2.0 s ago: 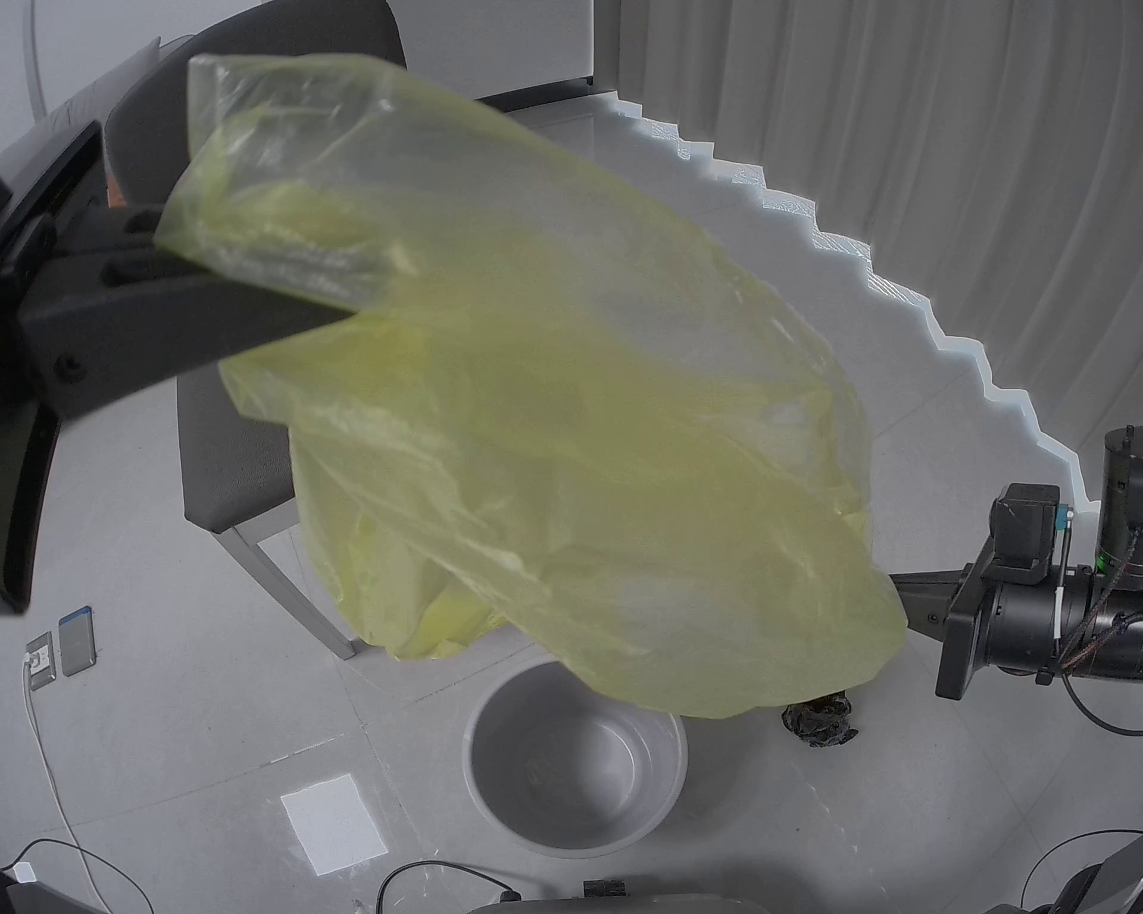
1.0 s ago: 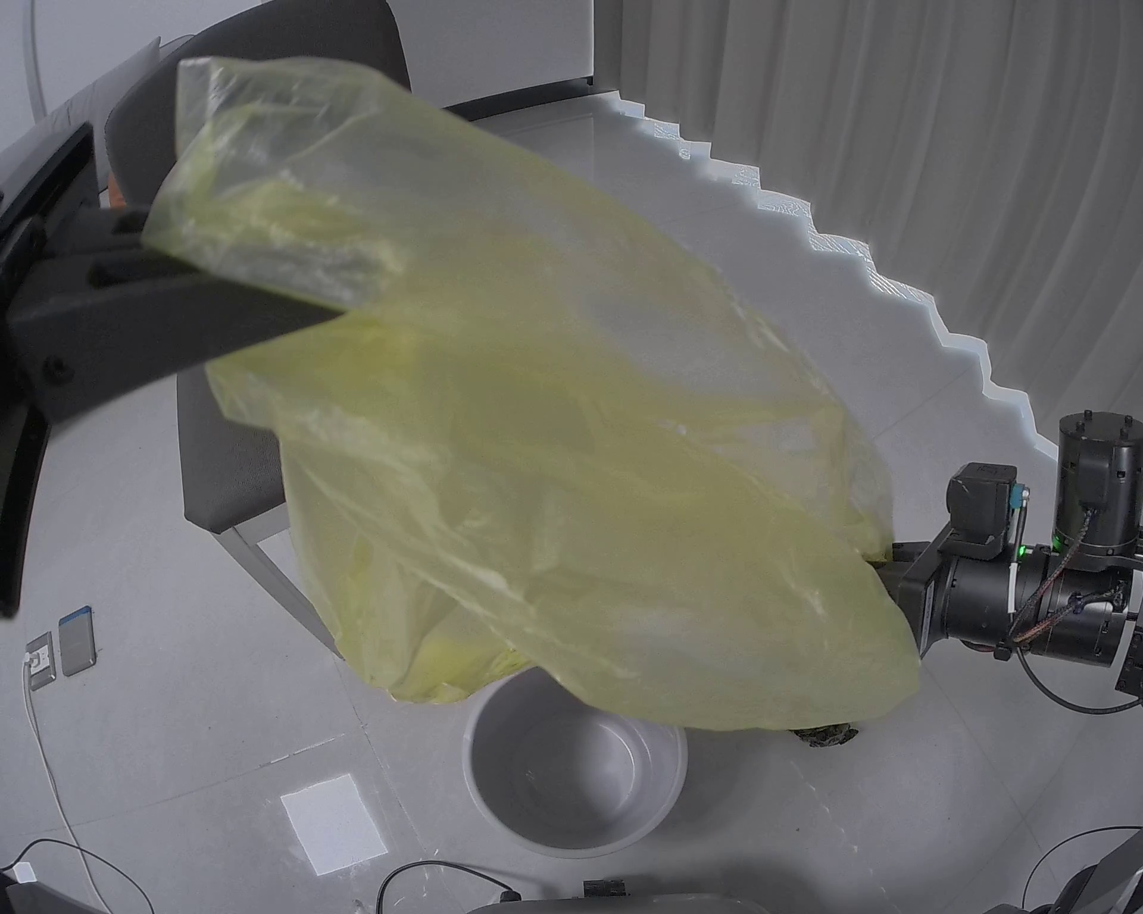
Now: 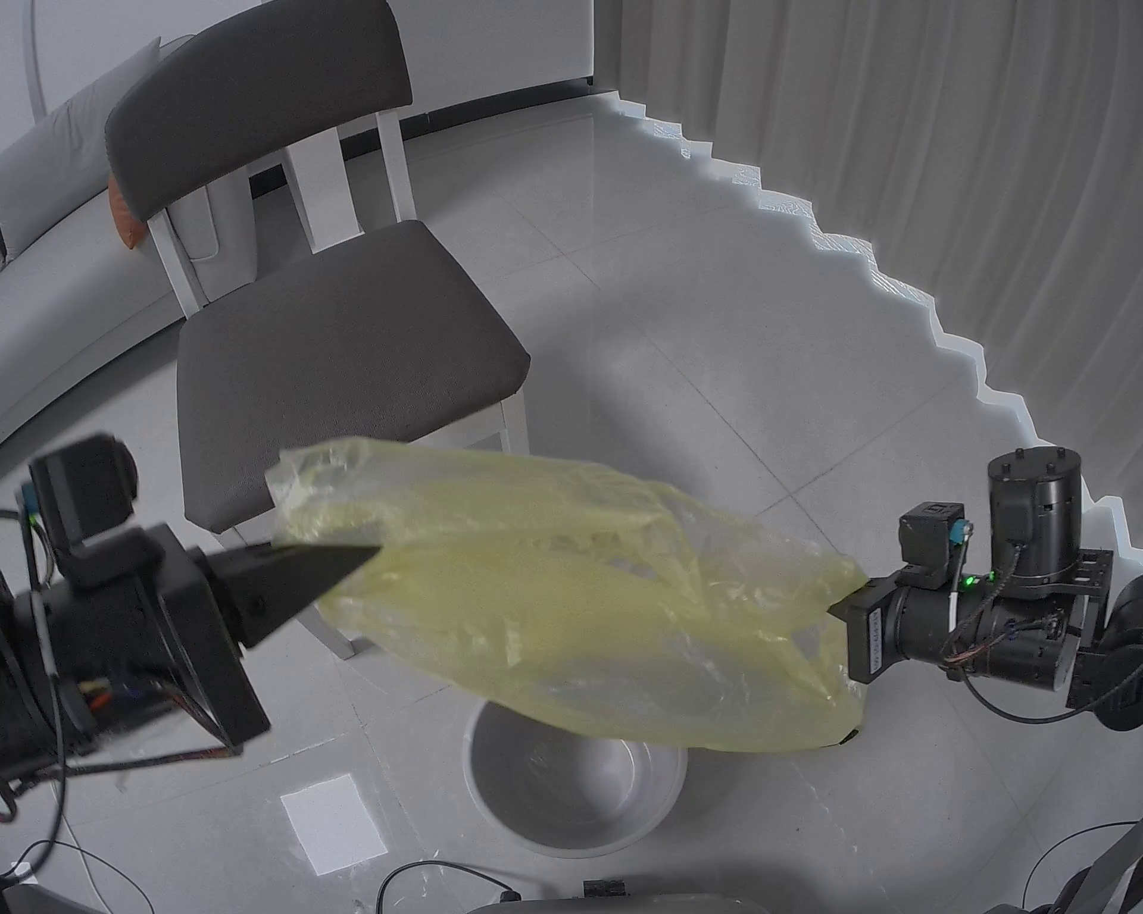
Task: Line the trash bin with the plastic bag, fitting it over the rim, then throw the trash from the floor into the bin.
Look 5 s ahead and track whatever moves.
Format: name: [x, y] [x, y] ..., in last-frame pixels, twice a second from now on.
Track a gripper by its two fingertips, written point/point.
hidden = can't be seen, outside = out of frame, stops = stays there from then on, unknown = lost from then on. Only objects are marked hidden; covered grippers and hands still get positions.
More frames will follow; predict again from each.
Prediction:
yellow plastic bag: [575, 594] [607, 707] [625, 735] [619, 777] [615, 782] [613, 778] [613, 778] [613, 794] [604, 794] stops
robot's left gripper: [374, 540]/[380, 543] [452, 715]/[458, 716] [472, 746]/[477, 747] [450, 818]/[454, 820] [435, 859]/[440, 861] [452, 760]/[457, 761] [452, 753]/[456, 753] [442, 783]/[446, 784] [427, 773]/[431, 774] [428, 786]/[431, 787] [447, 787]/[451, 788]
robot's right gripper: [813, 590]/[817, 587] [765, 655]/[769, 652] [750, 688]/[754, 686] [756, 733]/[760, 731] [771, 762]/[775, 759] [735, 718]/[739, 716] [716, 711]/[720, 709] [713, 739]/[716, 737] [709, 759]/[713, 757] [703, 749]/[707, 747] [689, 756]/[760, 716]

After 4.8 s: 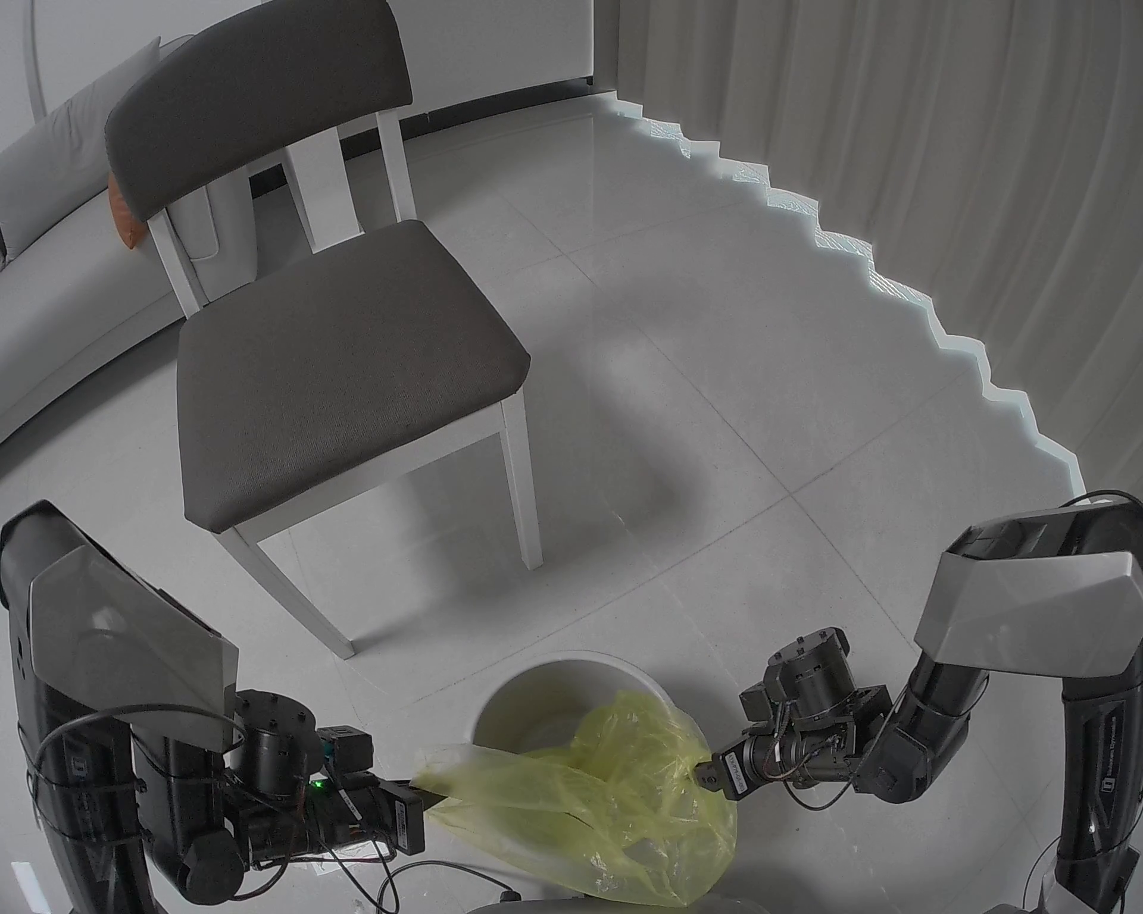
yellow plastic bag: [604, 803] [604, 796] [596, 792] [582, 791] [573, 791] [574, 789] [577, 787] [580, 785] [594, 758] [602, 739] [597, 735]
robot's left gripper: [447, 791]/[451, 793] [443, 784]/[447, 786] [445, 785]/[449, 787] [440, 783]/[452, 787] [407, 769]/[484, 795] [402, 753]/[481, 778] [400, 747]/[479, 769] [400, 743]/[480, 764] stops
robot's right gripper: [686, 767]/[743, 735] [709, 724]/[781, 675] [769, 724]/[837, 668] [659, 779]/[732, 702] [559, 825]/[628, 745] [554, 799]/[617, 727] [545, 788]/[599, 724] [567, 732]/[570, 729] [552, 610]/[556, 607] [551, 565]/[554, 562] [540, 559]/[552, 546]

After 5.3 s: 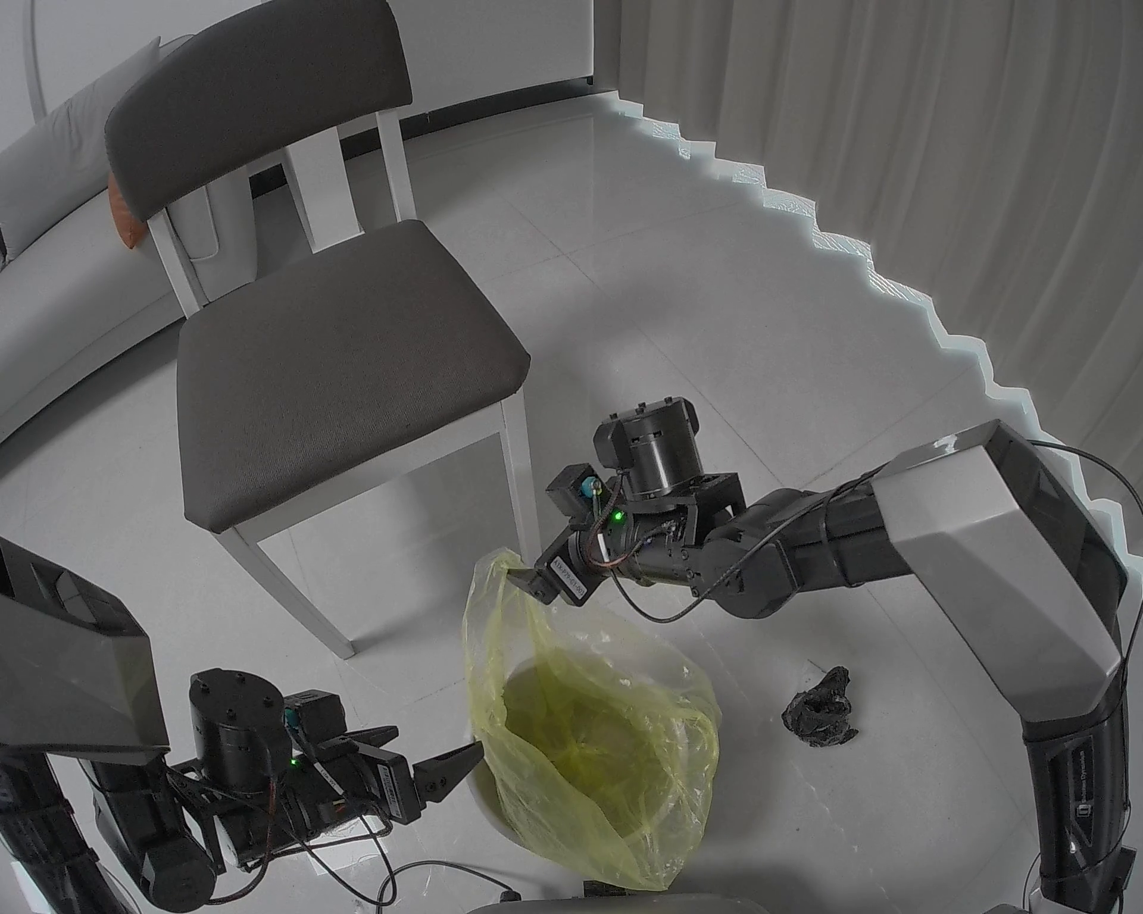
robot's left gripper: [398, 736]/[480, 755] [399, 722]/[481, 740] [400, 724]/[482, 743] [401, 726]/[483, 746] [403, 725]/[485, 745] [406, 723]/[489, 744] [408, 724]/[491, 745] [410, 728]/[492, 750] [409, 729]/[492, 749] [416, 722]/[499, 741] [421, 706]/[502, 728]
robot's right gripper: [511, 568]/[575, 501] [558, 574]/[625, 508] [617, 667]/[676, 593] [628, 715]/[682, 636] [632, 688]/[656, 653] [666, 608]/[669, 605] [649, 650]/[652, 647] [630, 673]/[674, 622] [653, 666]/[709, 601] [665, 643]/[724, 579] [675, 641]/[736, 573]

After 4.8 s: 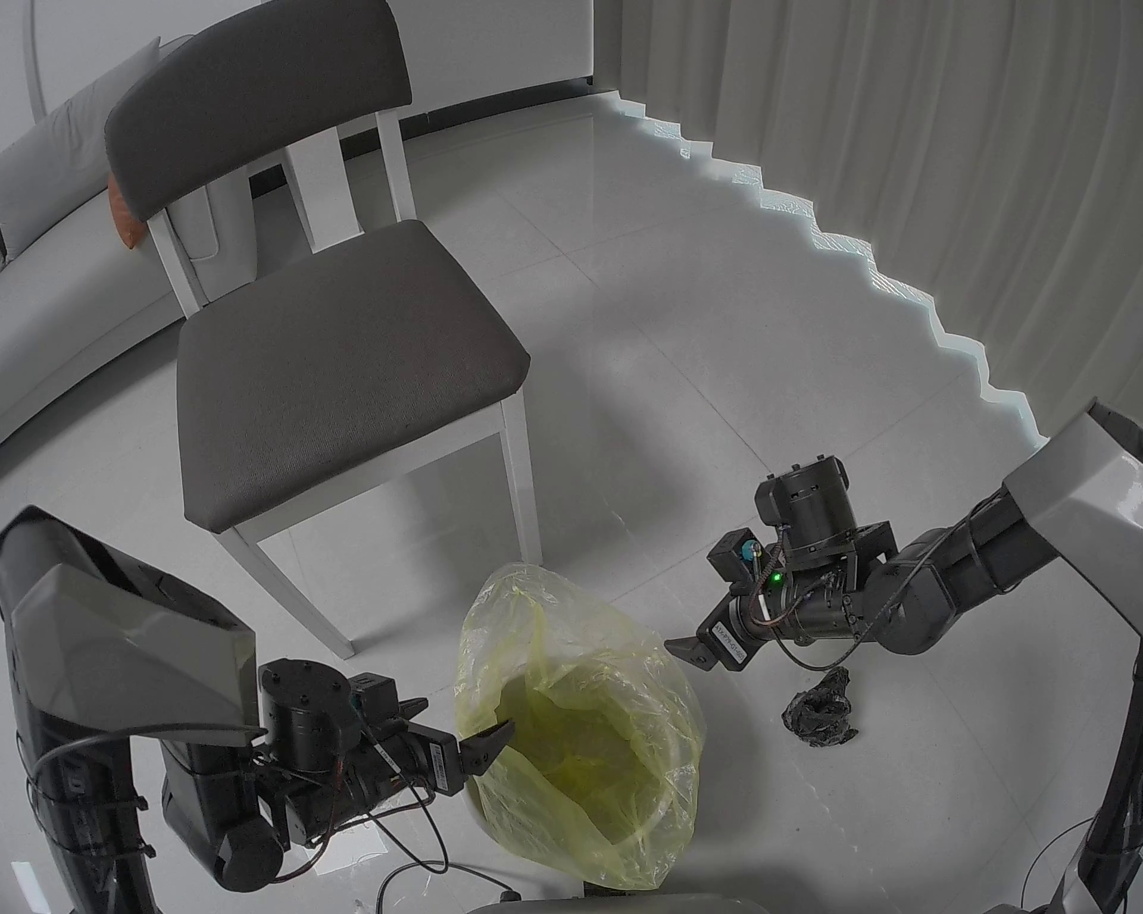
yellow plastic bag: [579, 732] [570, 730] [556, 746] [546, 758] [550, 760] [548, 764] [547, 761] [546, 760] [546, 760] [547, 757] [548, 741]
robot's left gripper: [429, 708]/[512, 731] [445, 719]/[460, 723] [404, 732]/[408, 733] [392, 737]/[395, 738] [421, 730]/[424, 730] [406, 745]/[436, 752] [336, 729]/[406, 740] [323, 680]/[398, 697] [300, 654]/[376, 670] [281, 647]/[356, 661] [280, 647]/[354, 657]
robot's right gripper: [671, 641]/[731, 575] [677, 636]/[740, 566] [679, 637]/[742, 566] [680, 642]/[742, 570] [679, 636]/[742, 566] [676, 641]/[739, 570] [676, 645]/[739, 573] [570, 687]/[631, 600] [525, 703]/[572, 614] [503, 692]/[543, 606] [545, 612]/[548, 608]

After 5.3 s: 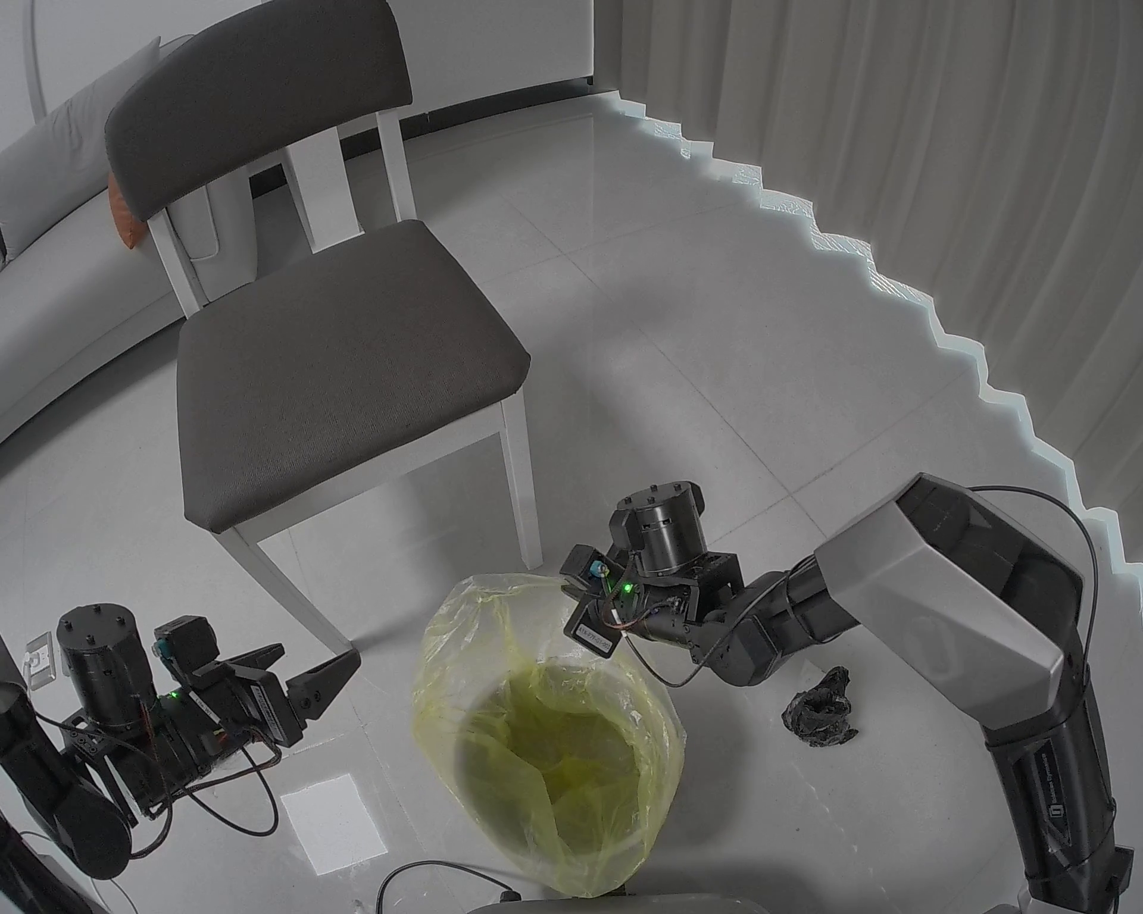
yellow plastic bag: [548, 732] [554, 734] [555, 748] [544, 758] [540, 762] [541, 762] [542, 766] stops
round gray trash bin: [564, 760] [564, 760] [564, 768] [555, 783] [552, 789] stops
robot's left gripper: [285, 653]/[358, 663] [280, 671]/[353, 681] [282, 671]/[356, 682] [304, 663]/[379, 674] [355, 621]/[431, 627] [394, 657]/[466, 673] [412, 655]/[481, 668] [417, 671]/[483, 683] [416, 680]/[483, 693] [400, 665]/[464, 676] [372, 650]/[435, 661]
robot's right gripper: [566, 585]/[568, 582] [584, 610]/[586, 606] [590, 647]/[592, 644] [575, 674]/[619, 609] [608, 649]/[657, 580] [621, 611]/[676, 538] [623, 627]/[677, 554] [603, 671]/[650, 601] [617, 697]/[660, 632] [634, 640]/[685, 575] [642, 620]/[698, 551]

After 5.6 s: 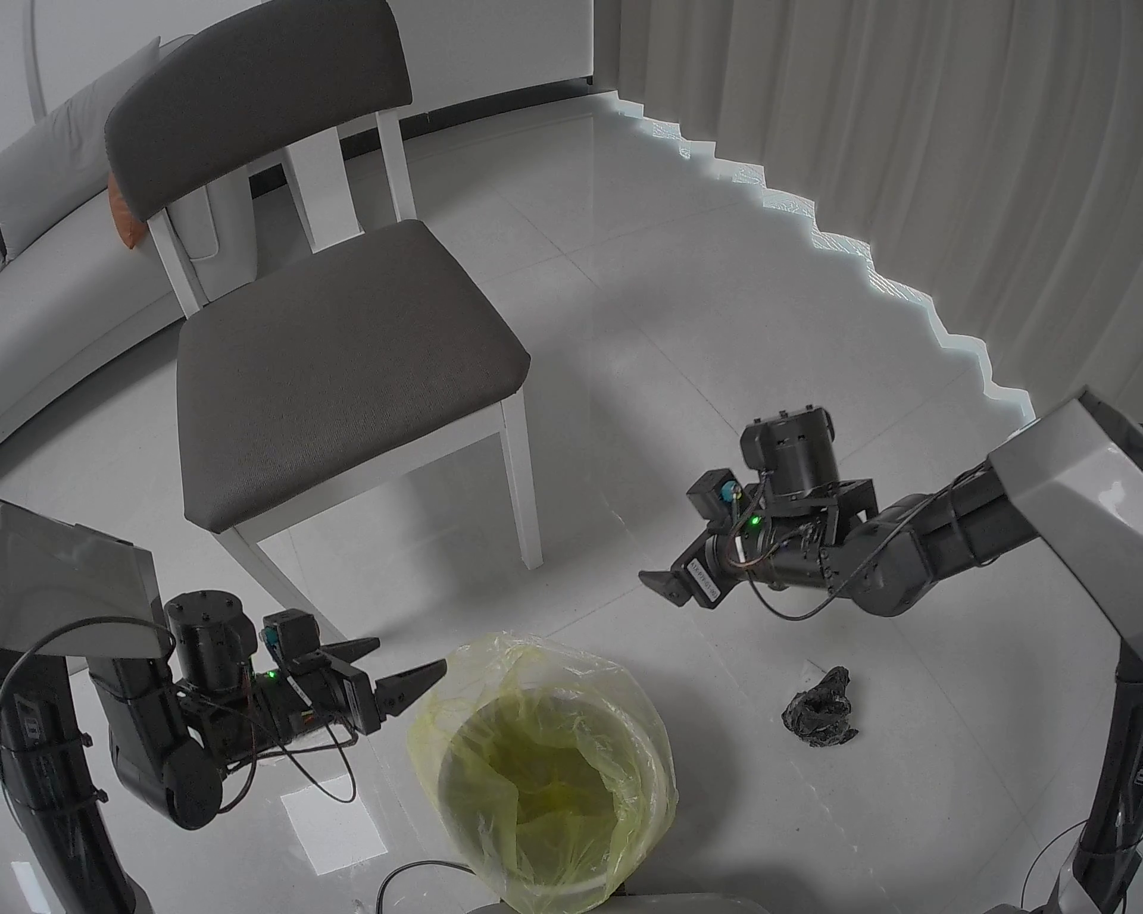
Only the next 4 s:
robot's left gripper: [380, 645]/[443, 670] [372, 644]/[439, 680] [331, 625]/[402, 660] [409, 704]/[494, 727] [522, 739]/[600, 759] [520, 802]/[595, 834] [474, 838]/[546, 882] [433, 777]/[511, 826] [257, 596]/[339, 634]
robot's right gripper: [645, 572]/[710, 508] [696, 530]/[768, 465] [769, 500]/[845, 433] [804, 562]/[877, 488] [812, 575]/[884, 500] [826, 555]/[899, 484] [828, 557]/[901, 485] [844, 532]/[918, 461] [974, 471]/[1047, 422]

